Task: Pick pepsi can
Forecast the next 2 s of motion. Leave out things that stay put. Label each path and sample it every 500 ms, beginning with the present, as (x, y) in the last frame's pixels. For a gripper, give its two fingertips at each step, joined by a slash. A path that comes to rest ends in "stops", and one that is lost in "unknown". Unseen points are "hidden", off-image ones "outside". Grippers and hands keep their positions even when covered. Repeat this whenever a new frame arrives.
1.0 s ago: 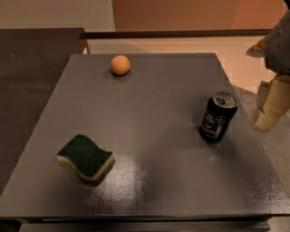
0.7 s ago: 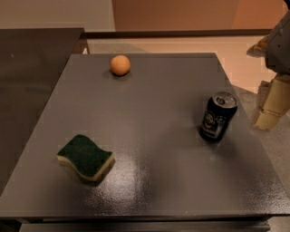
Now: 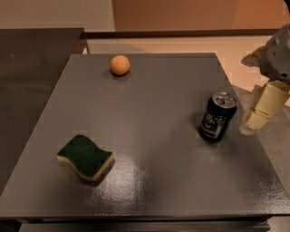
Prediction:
robot gripper: (245, 132)/(242, 62) (238, 133)/(232, 70) (234, 136)/(225, 76) (225, 132)/(217, 85) (217, 122)/(213, 94)

